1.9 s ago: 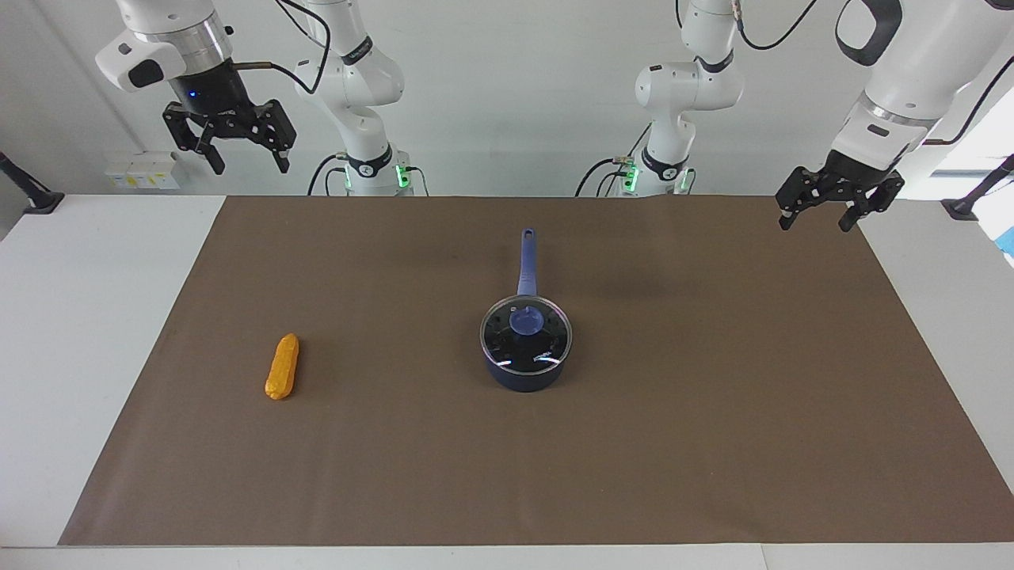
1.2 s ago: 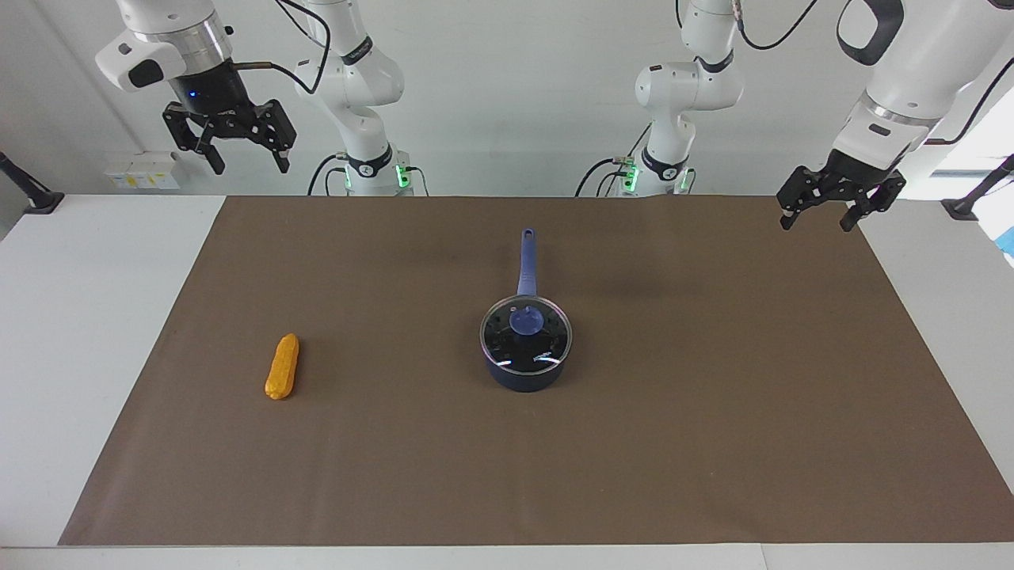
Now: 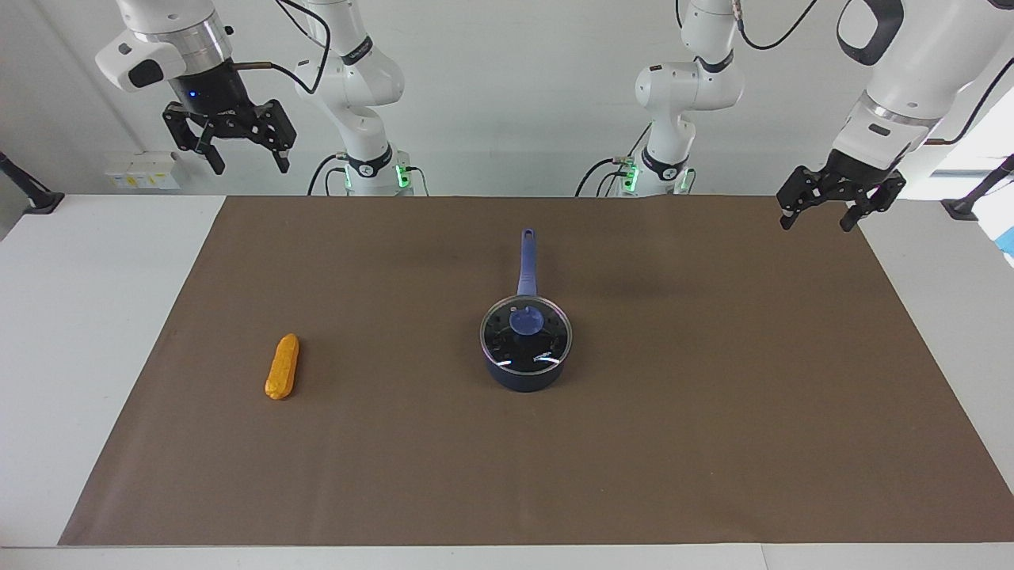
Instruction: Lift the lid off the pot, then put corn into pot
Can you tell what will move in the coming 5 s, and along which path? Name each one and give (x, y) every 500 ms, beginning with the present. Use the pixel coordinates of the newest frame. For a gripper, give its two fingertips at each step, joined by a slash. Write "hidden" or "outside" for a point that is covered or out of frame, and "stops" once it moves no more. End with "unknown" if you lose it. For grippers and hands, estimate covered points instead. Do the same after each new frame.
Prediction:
robot's left gripper: (789, 226)/(845, 227) (787, 225)/(843, 227) (777, 225)/(834, 228) (748, 229)/(804, 232) (668, 259)/(720, 260) (590, 289)/(638, 286) (540, 301)/(585, 296) (523, 320)/(569, 311) (511, 337)/(556, 327) (510, 332)/(555, 322) (501, 325)/(547, 317)
robot's right gripper: (223, 170)/(282, 169) (223, 170)/(282, 169) (222, 170)/(282, 169) (219, 185)/(280, 183) (231, 276)/(290, 274) (252, 363)/(305, 362) (255, 381)/(303, 383) (262, 385)/(307, 387) (264, 383)/(306, 385) (276, 386)/(296, 387) (266, 388)/(287, 388)

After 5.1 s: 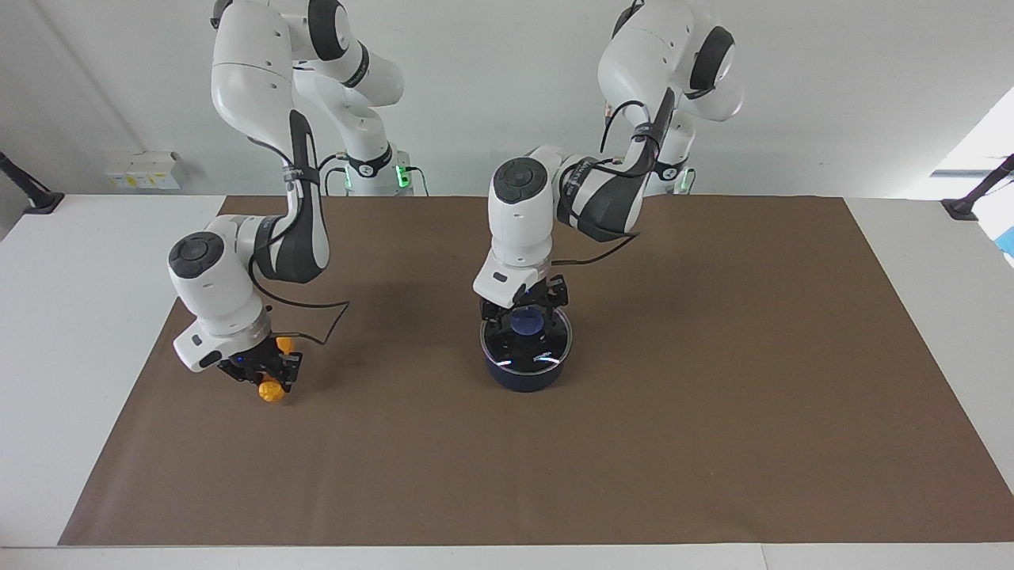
yellow corn cob: (277, 369) (277, 369) (277, 366) (273, 348) (279, 313) (327, 299) (422, 301) (494, 319) (522, 338) (524, 346) (529, 350)
glass lid with blue knob: (526, 332) (526, 332) (526, 332) (526, 330) (541, 322) (597, 328) (670, 327) (722, 320) (752, 309) (757, 305) (750, 315)
robot's left gripper: (501, 325)/(547, 317) (500, 326)/(545, 317) (505, 329)/(543, 321) (512, 330)/(538, 324) (525, 319)/(547, 314) (584, 321)/(608, 318) (664, 320)/(688, 320) (712, 317)/(735, 319) (745, 305)/(767, 308) (749, 301)/(770, 304) (740, 317)/(760, 318)
robot's right gripper: (265, 388)/(286, 388) (264, 389)/(286, 389) (265, 386)/(286, 386) (262, 373)/(284, 373) (263, 321)/(288, 320) (317, 307)/(341, 306) (420, 303)/(443, 304) (492, 329)/(514, 331) (509, 345)/(530, 347) (513, 353)/(534, 354) (518, 358)/(539, 359)

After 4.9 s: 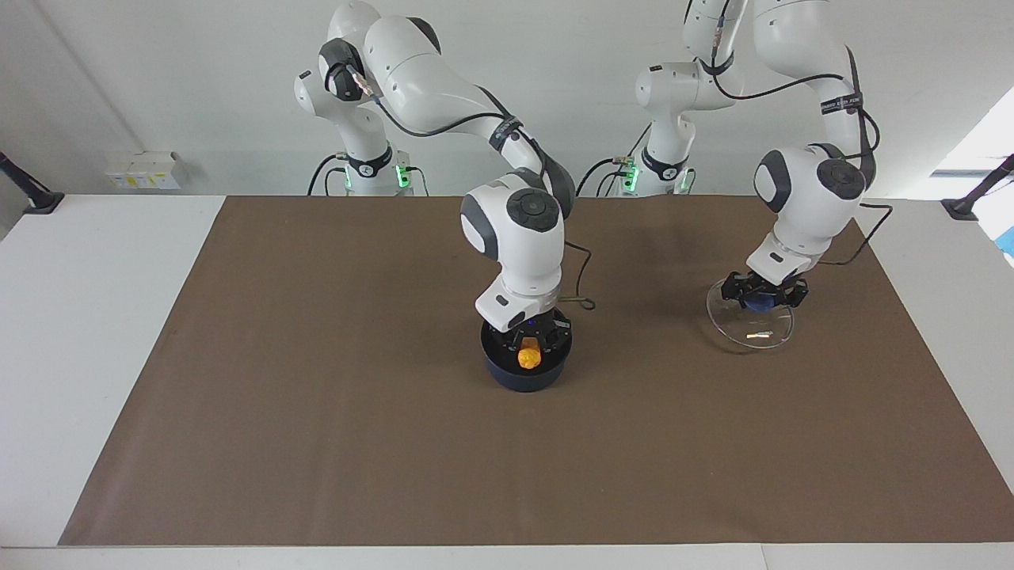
robot's left gripper: (741, 312)/(762, 314) (739, 324)/(759, 326) (739, 330)/(783, 334) (755, 338)/(803, 342) (778, 323)/(830, 327) (794, 295)/(846, 295) (780, 264)/(833, 262) (791, 234)/(844, 231) (788, 229)/(841, 226) (788, 226)/(842, 224) (791, 215)/(846, 215)
robot's right gripper: (518, 357)/(539, 358) (520, 358)/(541, 359) (517, 358)/(537, 359) (508, 356)/(545, 359) (500, 345)/(549, 347) (428, 322)/(483, 326) (352, 283)/(410, 287) (302, 240)/(362, 245) (247, 196)/(307, 204) (205, 139)/(267, 144) (203, 152)/(264, 155)

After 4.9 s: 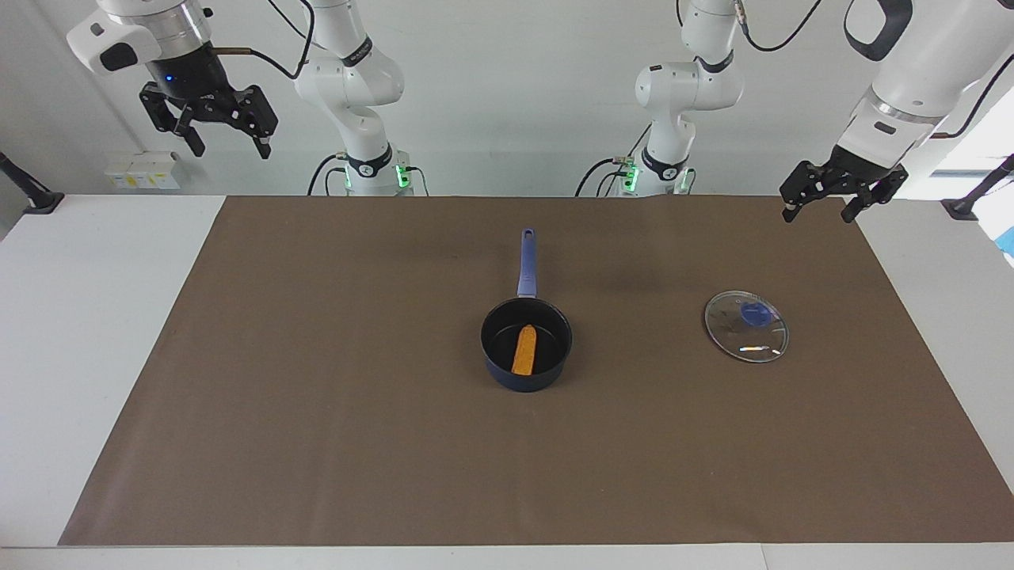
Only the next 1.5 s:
robot's right gripper: (202, 152)/(264, 154) (207, 156)/(267, 160) (212, 178)/(270, 182) (215, 181)/(273, 185)

